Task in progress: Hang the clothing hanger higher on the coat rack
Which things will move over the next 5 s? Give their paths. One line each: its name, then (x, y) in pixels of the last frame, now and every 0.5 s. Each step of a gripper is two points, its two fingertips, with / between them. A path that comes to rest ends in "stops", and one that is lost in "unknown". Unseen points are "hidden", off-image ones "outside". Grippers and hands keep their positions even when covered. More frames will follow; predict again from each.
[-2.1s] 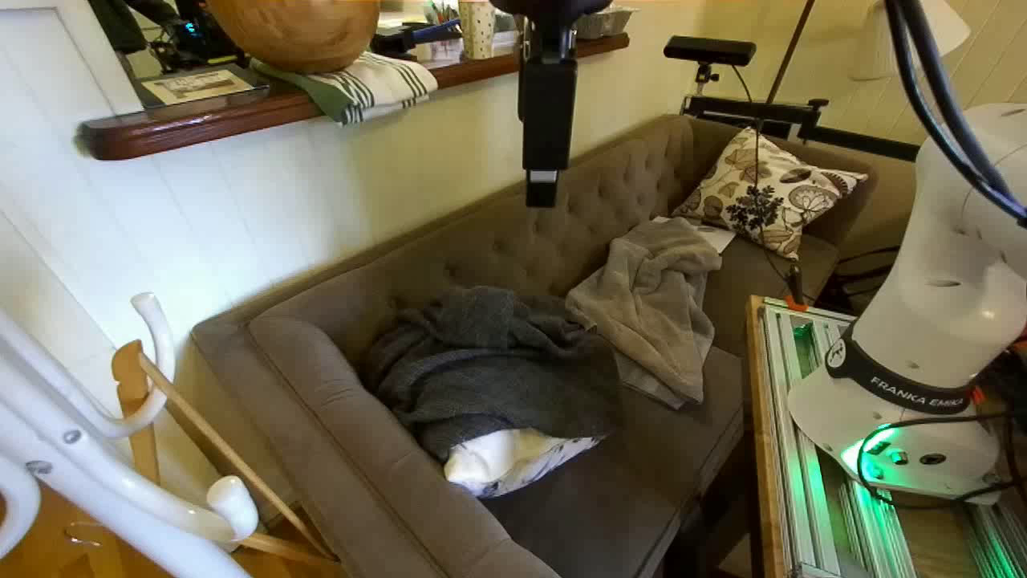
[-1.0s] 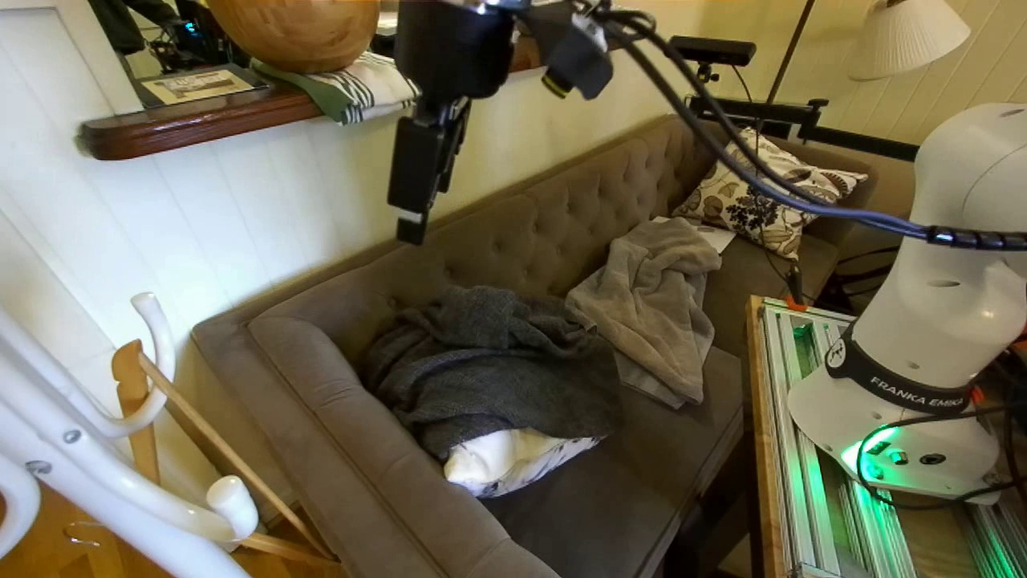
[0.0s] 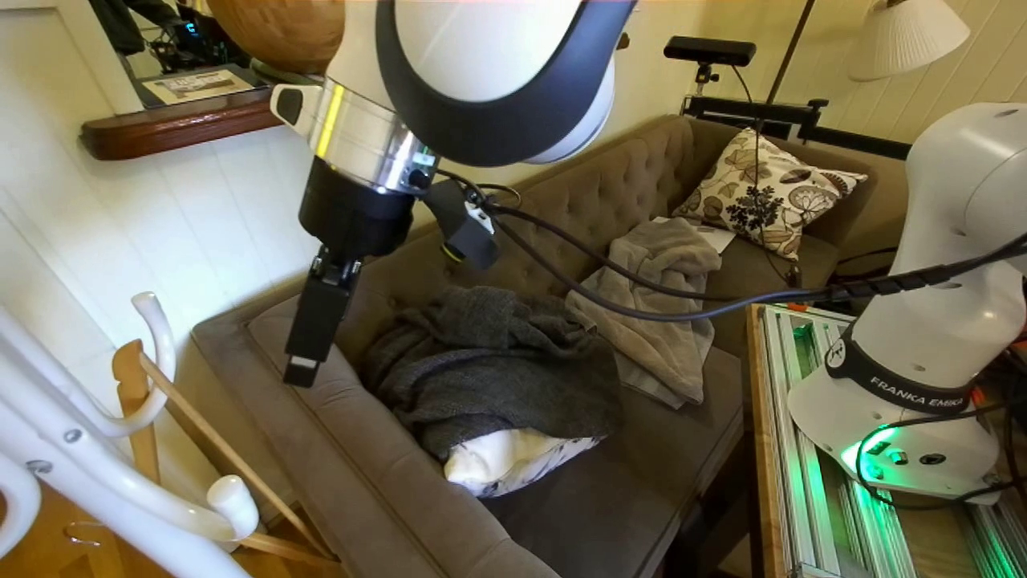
gripper: (323, 323)/(301, 379) (334, 333)/(314, 389) (340, 361)/(320, 419) (311, 376)/(289, 439) (294, 379)/(269, 443) (290, 378)/(264, 442) (267, 376)/(237, 440) (246, 392)/(219, 442) (224, 413)/(212, 433) (216, 423)/(198, 454) (209, 429)/(193, 458)

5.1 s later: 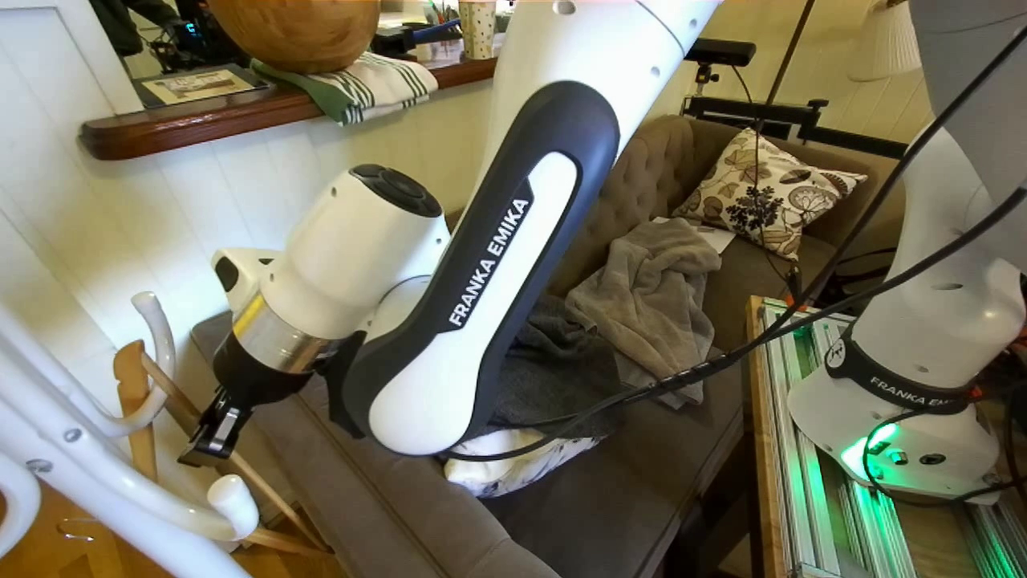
wooden clothes hanger: (194, 480) (190, 483) (186, 487) (182, 465) (178, 426) (169, 387) (155, 333) (156, 269) (166, 227) (183, 153) (204, 83)
gripper: (208, 429)/(192, 459) (204, 439)/(197, 452) (204, 444)/(200, 453) (195, 431)/(190, 440) (209, 399)/(204, 407) (203, 354)/(197, 362) (186, 316)/(180, 324) (204, 246)/(197, 252) (214, 209)/(206, 214) (259, 152)/(251, 157) (269, 13)/(260, 19)

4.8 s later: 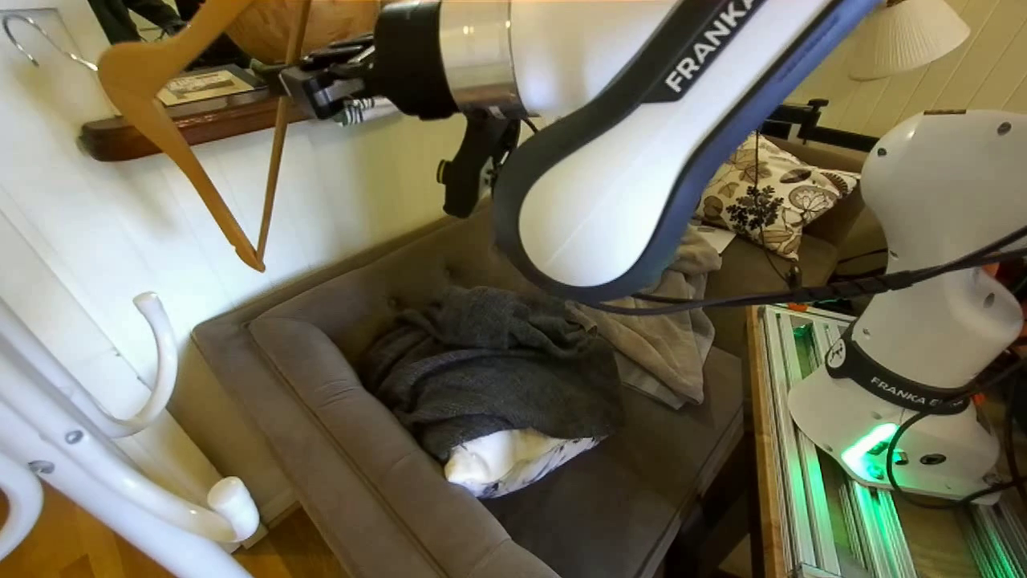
wooden clothes hanger: (204, 83) hidden hidden hidden hidden hidden hidden hidden (8, 24) (16, 32) (30, 77)
gripper: (277, 74)/(269, 78) outside outside outside outside outside outside outside outside outside (265, 148)/(238, 164)

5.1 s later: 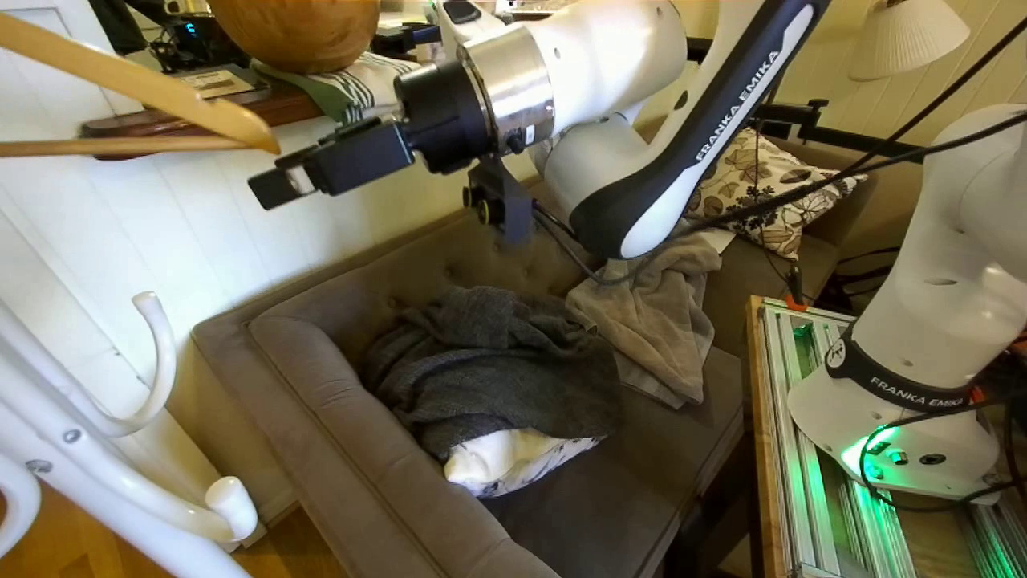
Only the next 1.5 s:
wooden clothes hanger: (32, 83) (28, 50) (8, 71) (8, 44)
gripper: (277, 170)/(253, 189) (388, 288)/(391, 320) (530, 336)/(550, 371) (608, 310)/(618, 343)

